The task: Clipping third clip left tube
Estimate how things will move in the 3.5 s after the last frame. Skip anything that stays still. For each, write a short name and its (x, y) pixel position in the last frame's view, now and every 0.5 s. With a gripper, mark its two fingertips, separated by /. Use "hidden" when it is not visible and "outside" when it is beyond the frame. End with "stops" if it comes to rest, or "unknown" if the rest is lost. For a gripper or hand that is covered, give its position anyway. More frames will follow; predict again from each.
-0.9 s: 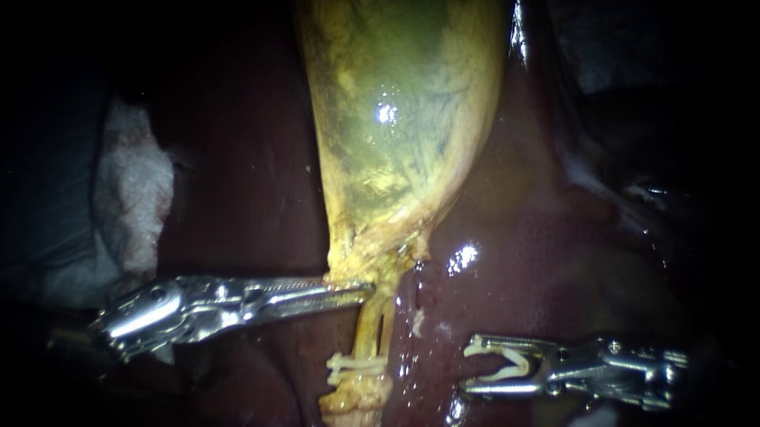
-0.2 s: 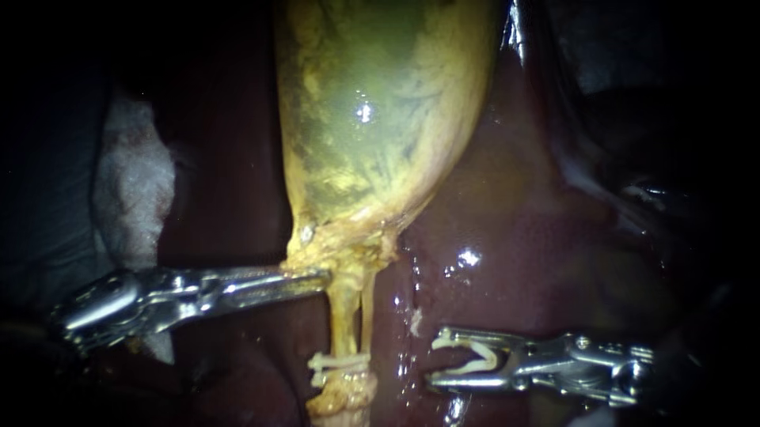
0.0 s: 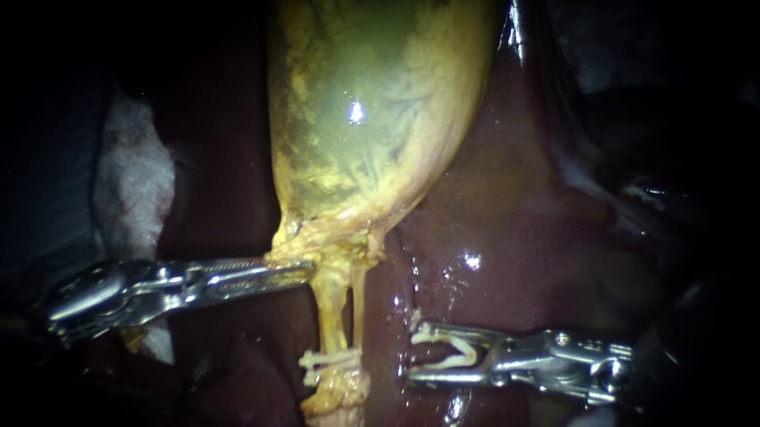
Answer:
white surgical clip: (446, 350) (387, 342) (347, 342) (341, 337) (345, 335) (347, 333) (336, 339) (331, 337)
left gripper: (312, 262)/(312, 274) (290, 279)/(290, 291) (289, 284)/(289, 296) (289, 288)/(289, 299) (288, 291)/(288, 303) (287, 293)/(287, 305) (297, 299)/(297, 310) (298, 300)/(298, 311)
right gripper: (418, 326)/(406, 375) (360, 318)/(342, 366) (321, 320)/(302, 366) (318, 313)/(298, 357) (324, 310)/(303, 356) (327, 310)/(308, 353) (327, 318)/(294, 357) (324, 317)/(289, 352)

